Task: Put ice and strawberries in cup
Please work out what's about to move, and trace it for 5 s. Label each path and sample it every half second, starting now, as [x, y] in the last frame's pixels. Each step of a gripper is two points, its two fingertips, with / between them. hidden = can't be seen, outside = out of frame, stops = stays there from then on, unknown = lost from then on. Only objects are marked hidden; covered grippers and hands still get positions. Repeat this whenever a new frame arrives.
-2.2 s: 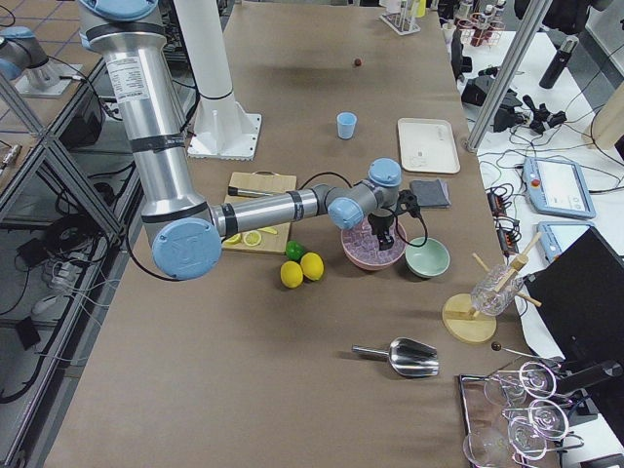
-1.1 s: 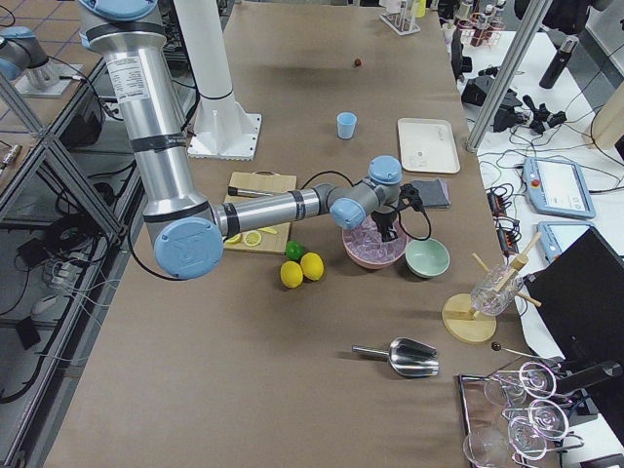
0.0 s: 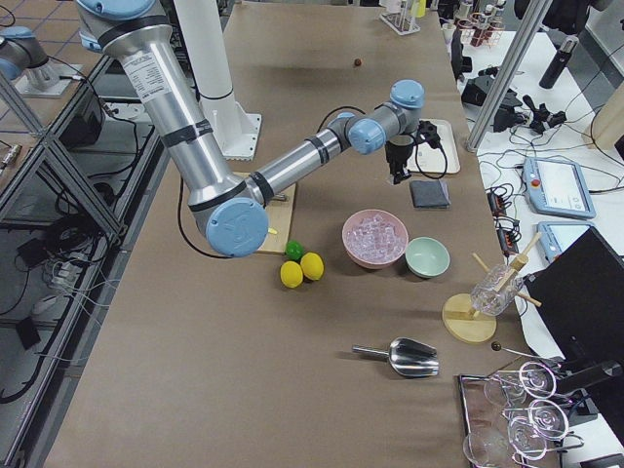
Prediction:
clear ice cube: [397, 180] [381, 152] [366, 123] [353, 104] [350, 109] [348, 112] hidden hidden hidden hidden hidden
right gripper: [394, 183]/[401, 179] [380, 155]/[384, 151] [365, 126]/[367, 122] [354, 106]/[353, 102] [350, 111]/[350, 107] [348, 115]/[348, 111] [348, 118]/[348, 114] [353, 120]/[354, 116] [365, 119]/[367, 115] [383, 128]/[388, 124] [418, 169]/[428, 164]

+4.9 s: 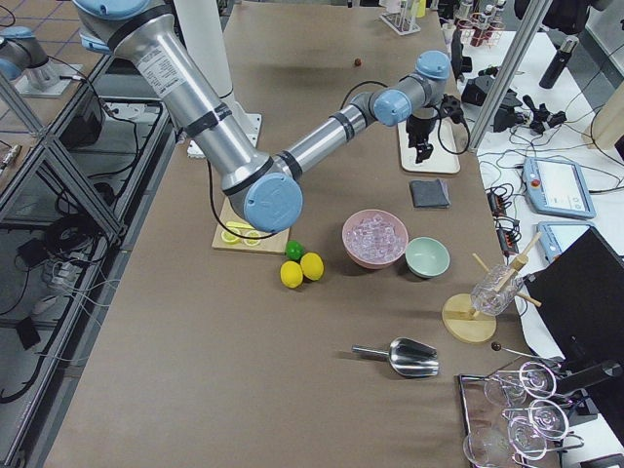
red strawberry: [358, 62] [358, 62] [358, 62] [358, 62] [358, 62] [358, 62] [358, 62] [359, 62] [368, 56] [373, 56] [362, 76]
right gripper: [418, 163]/[428, 158] [418, 211]/[429, 207] [417, 256]/[427, 254] [397, 269]/[407, 267] [380, 279]/[390, 278] [382, 277]/[392, 276] [383, 275]/[393, 274] [384, 274]/[394, 273] [385, 272]/[395, 271] stops
left gripper: outside outside [352, 18]/[351, 14] [357, 37]/[357, 34] [362, 54]/[362, 50] [360, 59]/[360, 55] [359, 64]/[359, 59] [359, 65]/[359, 61] [368, 59]/[369, 56] [372, 59]/[374, 56] [362, 79]/[363, 76]

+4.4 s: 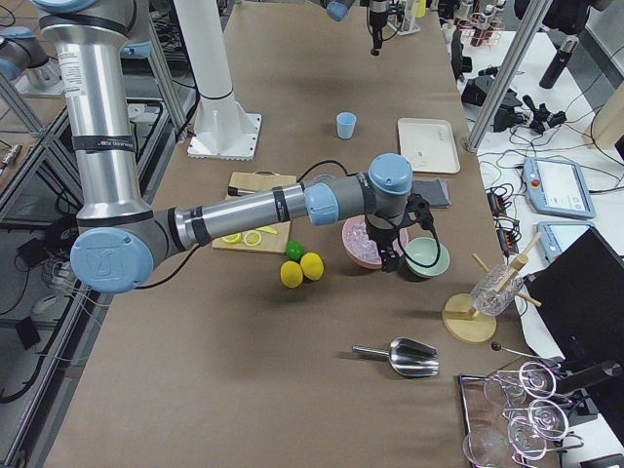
red strawberry: [375, 52] [365, 72] [354, 92] hidden hidden hidden hidden hidden hidden hidden hidden
right gripper: [386, 271]/[396, 270] [388, 269]/[397, 268] [389, 268]/[399, 267] [390, 267]/[400, 266] [391, 267]/[401, 266] [392, 267]/[402, 265] [397, 259]/[407, 257] [403, 249]/[414, 246] [409, 236]/[420, 233] [414, 218]/[425, 214] [413, 241]/[423, 238]
left gripper: [374, 55]/[376, 52] [365, 75]/[366, 71] [355, 95]/[355, 91] [350, 106]/[350, 102] [349, 110]/[349, 106] [348, 114]/[348, 109] [355, 84]/[355, 79] [363, 45]/[364, 41] [369, 19]/[370, 15] outside outside

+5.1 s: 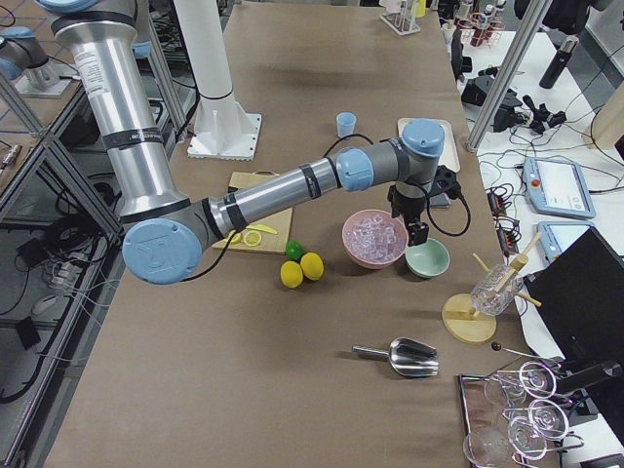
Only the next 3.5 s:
right gripper: [412, 245]/[423, 242] [413, 280]/[424, 277] [415, 311]/[425, 309] [418, 304]/[429, 302] [420, 298]/[431, 296] [421, 294]/[432, 292] [417, 297]/[428, 295] [413, 300]/[424, 298]

